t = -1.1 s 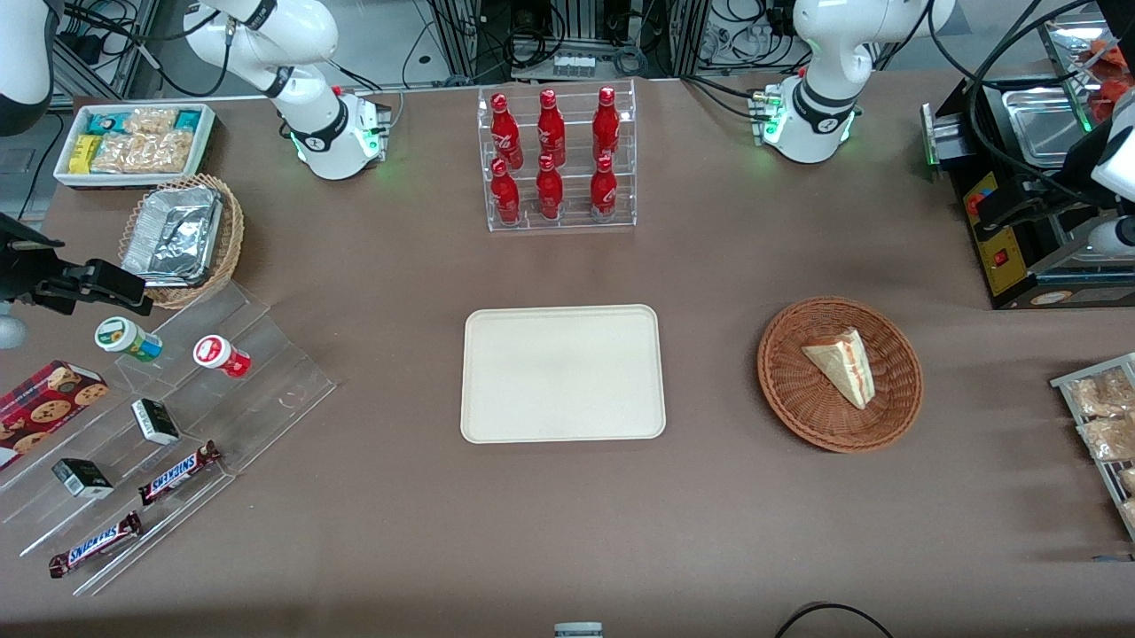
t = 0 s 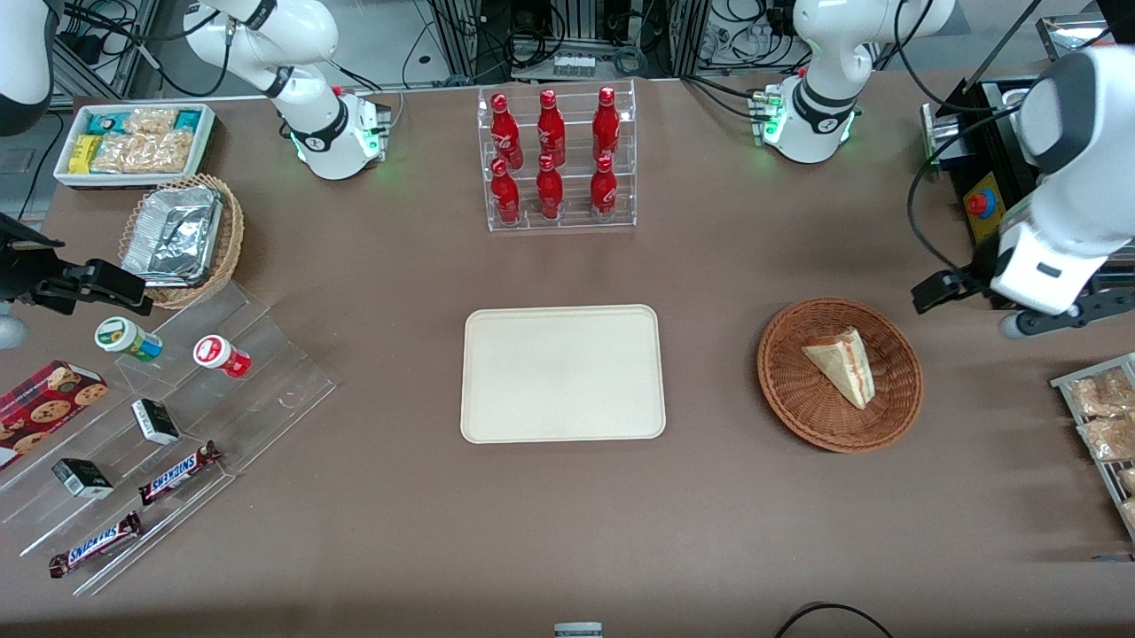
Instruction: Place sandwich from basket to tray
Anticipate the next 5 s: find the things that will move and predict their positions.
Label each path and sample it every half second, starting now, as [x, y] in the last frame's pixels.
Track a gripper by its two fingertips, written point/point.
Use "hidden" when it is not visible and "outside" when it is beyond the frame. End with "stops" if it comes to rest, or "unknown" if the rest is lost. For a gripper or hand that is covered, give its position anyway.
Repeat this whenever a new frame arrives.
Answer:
triangular sandwich: [844, 365] [844, 365] [844, 365] [844, 365] [844, 365] [844, 369] [833, 372] [787, 372] [698, 366] [620, 362] [602, 369]
gripper: [922, 306]/[982, 291] [882, 336]/[928, 312] [863, 342]/[904, 316] [837, 362]/[874, 335] [820, 365]/[857, 339] [817, 363]/[840, 346] [821, 361]/[833, 352] [776, 345]/[786, 342] [674, 325]/[685, 324] [611, 336]/[621, 336] [598, 346]/[608, 347]

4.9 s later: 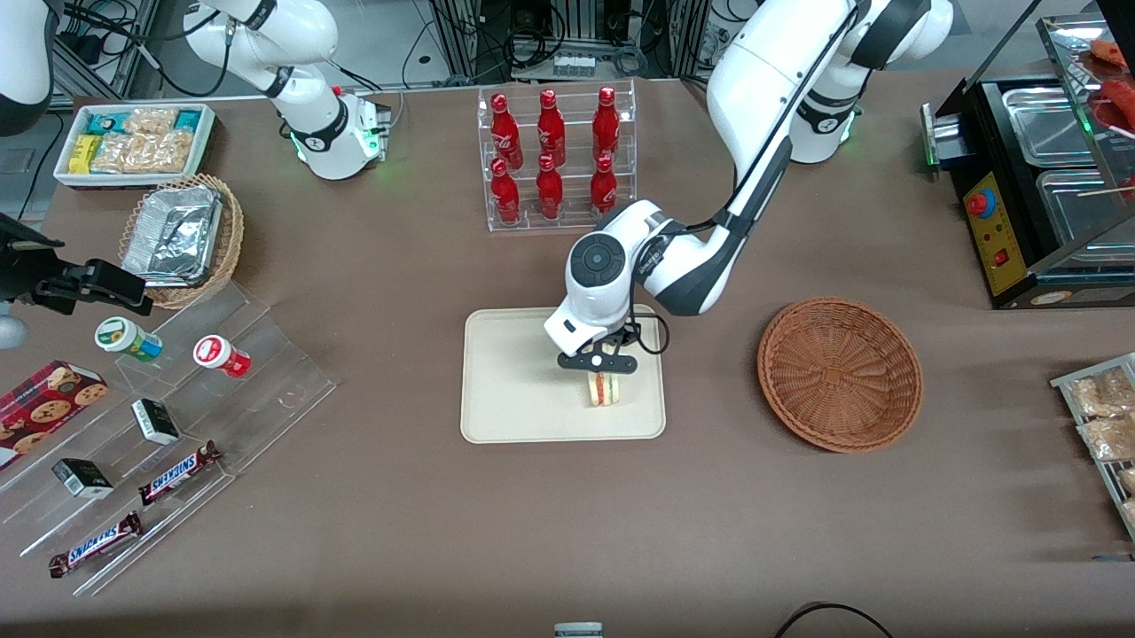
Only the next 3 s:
gripper: [598, 346]/[608, 346] [596, 351]/[605, 352] [587, 349]/[613, 352] [576, 346]/[623, 350] [589, 337]/[642, 337] [691, 357]/[751, 352] [806, 346]/[870, 347]

